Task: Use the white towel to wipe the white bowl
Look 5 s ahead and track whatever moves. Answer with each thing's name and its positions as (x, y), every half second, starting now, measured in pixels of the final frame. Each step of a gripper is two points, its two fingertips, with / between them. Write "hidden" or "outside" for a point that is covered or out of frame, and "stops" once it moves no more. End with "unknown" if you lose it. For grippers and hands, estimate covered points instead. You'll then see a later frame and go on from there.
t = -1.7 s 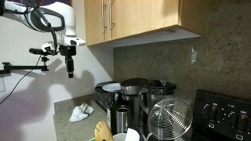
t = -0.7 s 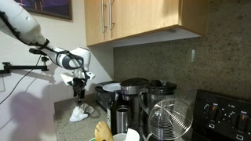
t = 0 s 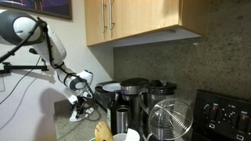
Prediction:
white towel: (81, 113) (81, 113) (81, 114) (81, 110) (82, 109) (85, 112) (91, 115) (95, 117) (99, 119) (103, 120) (114, 123)
gripper: (77, 117)/(72, 111) (75, 117)/(73, 115) (74, 117)/(73, 116) (74, 111)/(74, 110) (71, 99)/(71, 99) (82, 101)/(82, 101) (87, 106)/(87, 106) (91, 110)/(91, 109) (95, 112)/(96, 112) (97, 114)/(98, 114) (108, 116)/(109, 116)

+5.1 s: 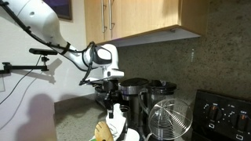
white towel: (115, 124) (126, 132) (125, 134) (123, 135) (122, 136) stops
gripper: (111, 118)/(112, 117) (129, 130)/(130, 130) (128, 139)/(129, 138) (122, 139)/(122, 139) (119, 139)/(119, 139) outside outside outside outside outside outside

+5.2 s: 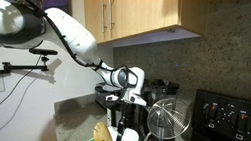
white towel: (121, 137) (122, 137) (123, 136) (122, 131) (119, 125) (108, 120) (88, 116) (73, 116) (73, 117) (74, 119) (75, 120)
gripper: outside outside outside (123, 129)/(123, 129) (115, 120)/(115, 120) (105, 111)/(105, 111) (83, 105)/(83, 105) (68, 101)/(67, 101) (68, 102)/(68, 102) (69, 104)/(69, 104) (71, 104)/(70, 104)

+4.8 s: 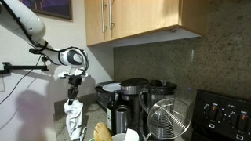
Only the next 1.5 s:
gripper: (70, 105)/(70, 105) (72, 105)/(71, 104) (70, 113)/(70, 113) (76, 113)/(72, 111)

